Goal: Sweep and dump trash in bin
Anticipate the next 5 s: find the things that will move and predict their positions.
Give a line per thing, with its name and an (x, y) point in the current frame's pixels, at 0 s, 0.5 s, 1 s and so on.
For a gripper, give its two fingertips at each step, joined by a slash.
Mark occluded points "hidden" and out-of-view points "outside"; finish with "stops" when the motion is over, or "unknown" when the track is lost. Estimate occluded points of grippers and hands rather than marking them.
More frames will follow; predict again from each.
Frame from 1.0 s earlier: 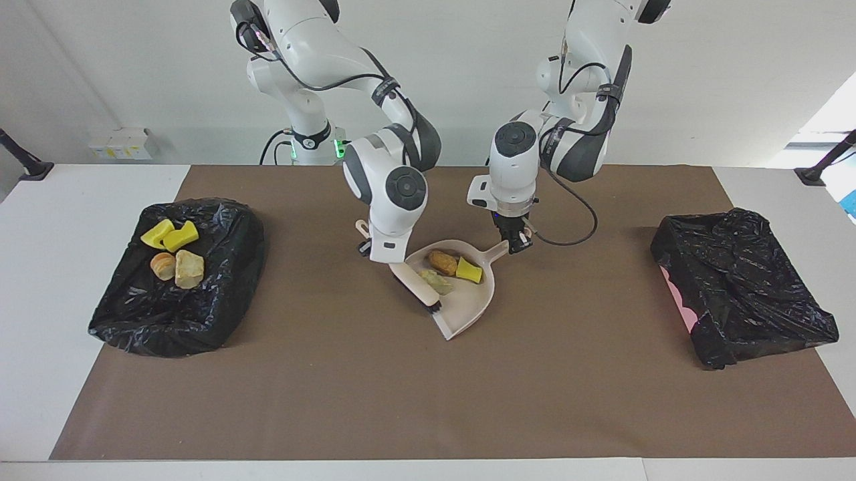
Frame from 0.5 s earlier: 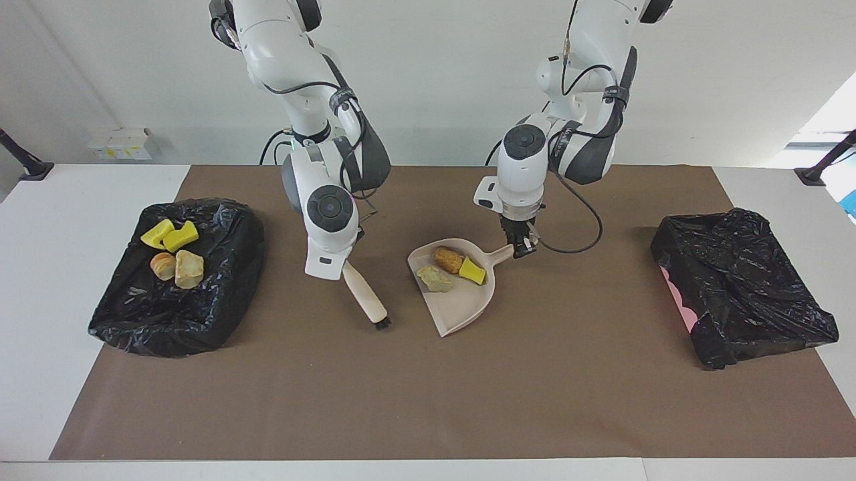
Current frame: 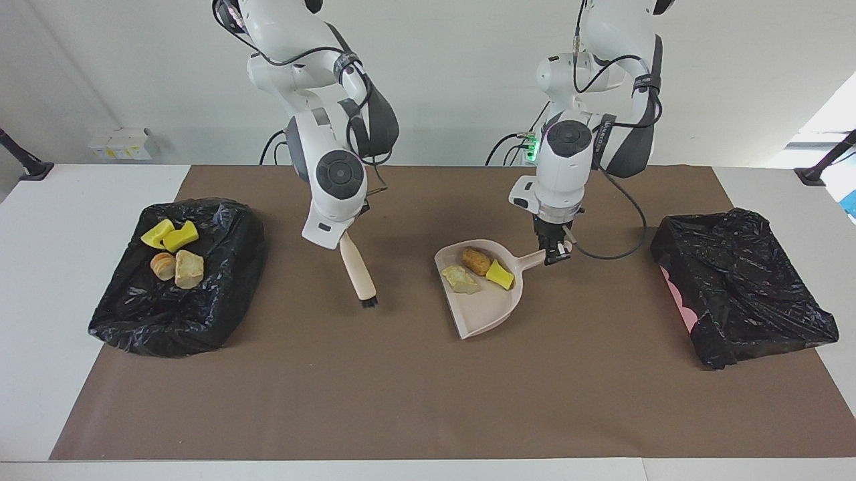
beige dustpan: (483, 283) (544, 276) (623, 266) (708, 251) (768, 249) (790, 244) (792, 238) (782, 219) (719, 235) (649, 276) (580, 303)
beige hand brush: (353, 261) (403, 225) (441, 205) (454, 202) stops
brown bread piece: (476, 261) (535, 250) (608, 240) (686, 226) (743, 226) (751, 221) (703, 237) (690, 238) hidden (690, 238) (690, 238)
yellow sponge piece: (499, 275) (560, 267) (638, 255) (723, 240) (783, 236) (790, 232) (744, 252) (723, 243) hidden (720, 237) (720, 237)
pale crumpled food scrap: (460, 279) (518, 269) (594, 258) (678, 246) (737, 247) (755, 243) (717, 259) (708, 263) hidden (708, 263) (708, 263)
robot's left gripper: (546, 253)/(551, 264) (601, 246)/(607, 256) (689, 232)/(698, 243) (773, 211)/(785, 220) (850, 199)/outside outside outside outside (783, 172)/(798, 181) (682, 209)/(697, 215) (589, 234)/(604, 238)
robot's right gripper: (334, 222)/(343, 219) (397, 186)/(406, 184) (437, 173)/(446, 172) (447, 175)/(456, 175) (448, 181)/(457, 180) (442, 175)/(474, 174) (420, 174)/(456, 168) (349, 187)/(390, 179) (272, 198)/(318, 194) (229, 197)/(276, 196) (200, 190)/(248, 189)

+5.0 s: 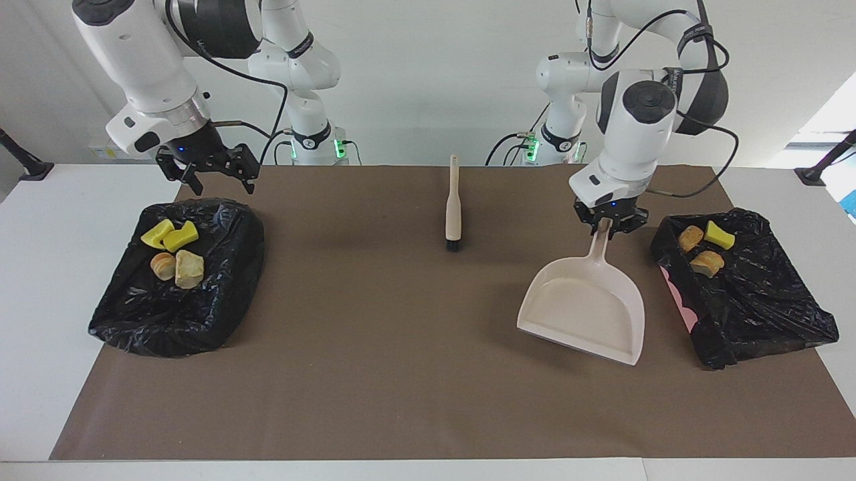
beige dustpan: (584, 302) (518, 321) (481, 330) (458, 329) stops
robot's left gripper: (595, 233)/(610, 237) (510, 257)/(523, 258) (468, 265)/(481, 266) (447, 269)/(460, 269) (447, 270)/(460, 271) (440, 269)/(467, 270) (468, 266)/(508, 265) (542, 231)/(587, 232) (621, 190)/(671, 193) (647, 150)/(696, 155) (654, 154)/(703, 159)

